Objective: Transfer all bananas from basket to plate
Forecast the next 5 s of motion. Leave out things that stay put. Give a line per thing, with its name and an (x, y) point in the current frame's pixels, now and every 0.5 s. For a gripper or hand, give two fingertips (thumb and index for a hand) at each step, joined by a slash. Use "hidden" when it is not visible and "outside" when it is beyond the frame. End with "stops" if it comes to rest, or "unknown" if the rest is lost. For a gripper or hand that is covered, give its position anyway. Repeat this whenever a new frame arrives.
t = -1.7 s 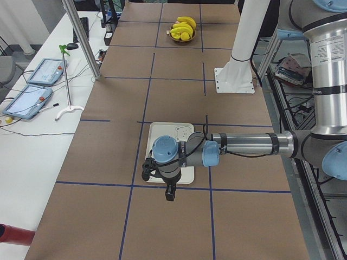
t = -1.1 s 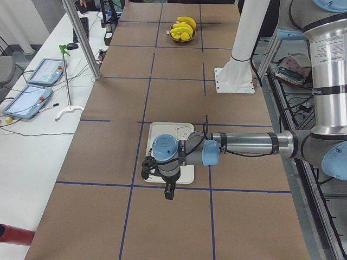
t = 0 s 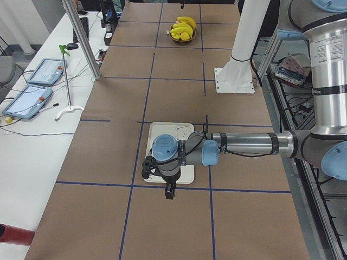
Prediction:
yellow banana: (188, 21) (188, 21) (188, 21) (188, 21) (187, 21) (185, 21) (182, 20) (180, 19) (173, 26) (171, 36) (173, 45)
robot's left gripper: (172, 195)/(176, 176) (173, 195)/(176, 176) (173, 195)/(176, 176) (173, 195)/(176, 175) (173, 194)/(177, 175) (173, 195)/(177, 175) (173, 194)/(176, 175) (166, 186)/(171, 167) (148, 167)/(156, 150) (149, 154)/(158, 138) (151, 129)/(158, 114)
robot's right gripper: (183, 8)/(184, 3) (187, 11)/(189, 6) (189, 18)/(191, 13) (191, 21)/(193, 16) (193, 24)/(194, 18) (193, 23)/(194, 21) (193, 21)/(193, 19) (190, 20)/(190, 19) (182, 28)/(182, 27) (180, 39)/(179, 39) (181, 48)/(181, 48)

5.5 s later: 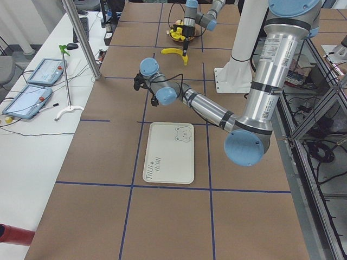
yellow banana: (175, 53) (176, 56) (176, 58) (177, 59) (177, 60) (177, 60) (177, 60) (175, 62) (172, 68) (168, 73) (167, 87)
robot's left gripper: (157, 104)/(161, 90) (162, 83)/(164, 69) (168, 71)/(169, 57) (173, 65)/(173, 52) (175, 65)/(175, 53) (176, 63)/(176, 56) (176, 61)/(176, 57) (176, 61)/(176, 56) (174, 63)/(174, 58) (167, 73)/(166, 68) (163, 83)/(162, 79)
robot's right gripper: (184, 56)/(184, 56) (183, 61)/(183, 61) (185, 63)/(185, 63) (186, 64)/(186, 65) (187, 64)/(187, 65) (187, 64)/(187, 65) (188, 64)/(187, 65) (187, 63)/(187, 64) (187, 60)/(187, 62) (187, 58)/(188, 59) (188, 52)/(189, 50)

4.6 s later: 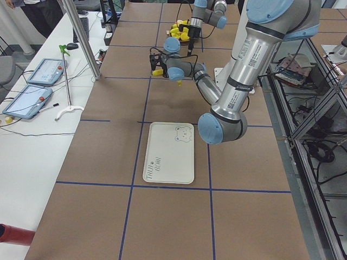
yellow banana: (168, 74) (166, 92) (165, 109) (164, 126) (165, 140) (166, 154) (167, 166) stops
human hand on the left: (13, 5)/(14, 8) (17, 8)/(19, 11) (21, 10)/(23, 14) (25, 13)/(28, 17) (25, 26)/(28, 30) (25, 40)/(28, 45) (24, 53)/(27, 58) (16, 55)/(19, 59) (7, 57)/(10, 60) (12, 57)/(15, 60) (19, 57)/(22, 60)
robot's left gripper: (165, 76)/(164, 72) (164, 87)/(163, 83) (163, 107)/(161, 103) (159, 130)/(156, 126) (162, 151)/(160, 146) (164, 165)/(161, 160) (162, 169)/(160, 164) (163, 167)/(157, 153) (162, 146)/(159, 130) (166, 135)/(165, 120) (166, 134)/(165, 119)
robot's right gripper: (188, 56)/(189, 56) (187, 51)/(188, 48) (184, 47)/(184, 42) (181, 41)/(181, 36) (182, 37)/(181, 32) (182, 37)/(181, 32) (182, 37)/(181, 32) (182, 36)/(181, 31) (184, 32)/(182, 27) (187, 27)/(184, 22) (188, 28)/(185, 22)

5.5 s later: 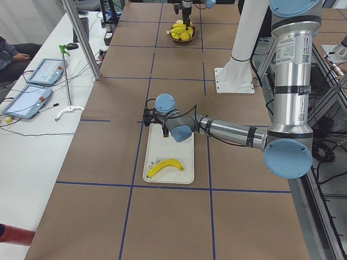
yellow banana: (182, 31) (182, 30) (182, 31) (182, 31) (182, 31) (183, 31) (183, 30) (181, 32) (181, 39) (181, 46) (183, 51)
human hand on the left: (26, 56)/(29, 60) (29, 56)/(32, 60) (29, 56)/(32, 60) (29, 56)/(32, 60) (29, 56)/(32, 60) (29, 56)/(32, 60) (29, 56)/(32, 60) (29, 56)/(32, 60) (29, 56)/(32, 60) (29, 54)/(32, 57) (28, 44)/(31, 47)
robot's left gripper: (166, 134)/(165, 119) (166, 134)/(165, 119) (166, 134)/(165, 119) (166, 134)/(165, 120) (166, 135)/(165, 120) (166, 135)/(165, 120) (166, 134)/(165, 119) (163, 125)/(163, 110) (160, 111)/(161, 95) (160, 92)/(158, 77) (163, 76)/(160, 62)
robot's right gripper: (187, 30)/(185, 24) (186, 32)/(184, 26) (186, 32)/(184, 28) (186, 32)/(184, 28) (187, 32)/(185, 29) (187, 32)/(186, 30) (188, 31)/(187, 29) (185, 32)/(184, 31) (183, 37)/(183, 37) (185, 48)/(185, 48) (189, 59)/(189, 59)

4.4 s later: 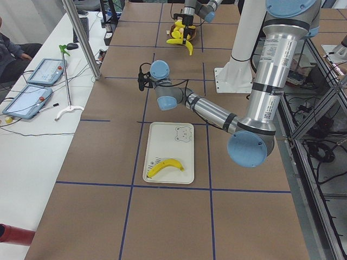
yellow banana: (181, 44) (182, 50) (183, 55) (184, 60) (184, 61) (184, 61) (184, 61) (184, 61) (184, 62) (181, 67) (177, 76)
human hand on the left: (29, 56)/(32, 60) (28, 47)/(31, 50) (27, 38)/(31, 40) (27, 33)/(31, 34) (30, 48)/(33, 50) (24, 48)/(26, 51) (15, 40)/(17, 43) (19, 42)/(22, 45) (27, 52)/(30, 54) (31, 56)/(34, 58) (31, 56)/(34, 58)
robot's left gripper: (159, 97)/(158, 82) (161, 80)/(159, 66) (167, 72)/(165, 58) (174, 69)/(171, 55) (177, 68)/(175, 55) (177, 66)/(176, 56) (177, 64)/(177, 58) (178, 64)/(177, 59) (177, 65)/(176, 60) (173, 68)/(172, 63) (170, 76)/(168, 71)
robot's right gripper: (184, 44)/(184, 45) (188, 56)/(188, 57) (189, 61)/(189, 62) (189, 63)/(189, 63) (189, 63)/(189, 64) (189, 64)/(188, 64) (189, 64)/(188, 65) (189, 64)/(188, 64) (189, 62)/(188, 63) (189, 60)/(189, 60) (191, 52)/(191, 51)

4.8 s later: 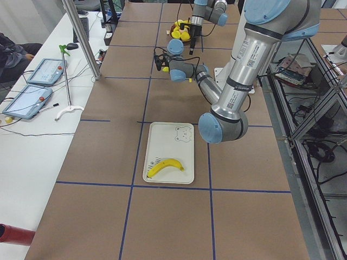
yellow banana: (178, 71) (176, 81) (175, 90) (171, 106) (164, 129) (162, 143) (162, 150) (162, 154) stops
robot's left gripper: (170, 73)/(169, 68) (170, 80)/(169, 76) (168, 92)/(167, 88) (160, 110)/(156, 106) (154, 137)/(150, 133) (153, 153)/(149, 149) (154, 160)/(149, 156) (154, 162)/(148, 156) (156, 153)/(144, 141) (159, 131)/(150, 118) (161, 113)/(154, 100)
robot's right gripper: (190, 55)/(191, 54) (188, 50)/(190, 47) (184, 45)/(185, 41) (182, 39)/(181, 34) (181, 37)/(180, 31) (182, 36)/(180, 30) (182, 36)/(181, 30) (182, 35)/(181, 29) (183, 34)/(181, 28) (184, 30)/(182, 23) (187, 24)/(184, 17)

